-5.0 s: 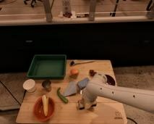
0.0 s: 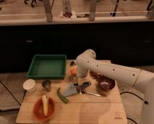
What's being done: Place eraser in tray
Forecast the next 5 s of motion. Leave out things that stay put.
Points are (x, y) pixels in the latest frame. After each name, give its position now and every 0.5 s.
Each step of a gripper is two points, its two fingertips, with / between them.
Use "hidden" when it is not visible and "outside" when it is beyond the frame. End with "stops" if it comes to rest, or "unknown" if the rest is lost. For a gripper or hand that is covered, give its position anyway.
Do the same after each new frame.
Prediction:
robot's right gripper: (78, 81)/(78, 80) (78, 80)/(78, 79) (82, 85)/(81, 79) (82, 88)/(80, 79) (77, 81)/(77, 80) (75, 78)/(74, 78) (72, 74)/(72, 74) (69, 72)/(68, 71) (65, 69)/(65, 68) (64, 68)/(64, 67) (63, 67)/(63, 66)

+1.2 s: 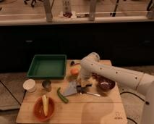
robot's right gripper: (82, 86)/(80, 78) (81, 86)/(79, 80) (76, 80)/(76, 79) (74, 76)/(73, 75) (70, 73)/(70, 72) (68, 70)/(67, 70) (66, 68)/(65, 68) (64, 67)/(63, 67) (63, 67)/(62, 66) (61, 67)/(61, 66) (61, 66)/(60, 66)

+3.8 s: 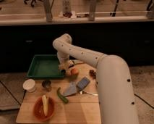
robot's right gripper: (63, 67)/(63, 66) (62, 66)/(62, 66) (61, 66)/(61, 66) (60, 66)/(60, 66) (60, 66)/(59, 65) (59, 66)/(59, 65) (59, 65)/(58, 65) (59, 65)/(58, 65) (59, 65)/(59, 64) (60, 65)/(60, 64) (61, 65)/(61, 64)

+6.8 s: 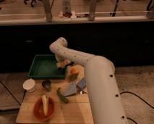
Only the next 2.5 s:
robot's right gripper: (61, 65)/(61, 64) (57, 65)/(56, 64) (54, 65)/(53, 65) (52, 67)/(51, 67) (54, 70)/(49, 66) (57, 72)/(46, 65)

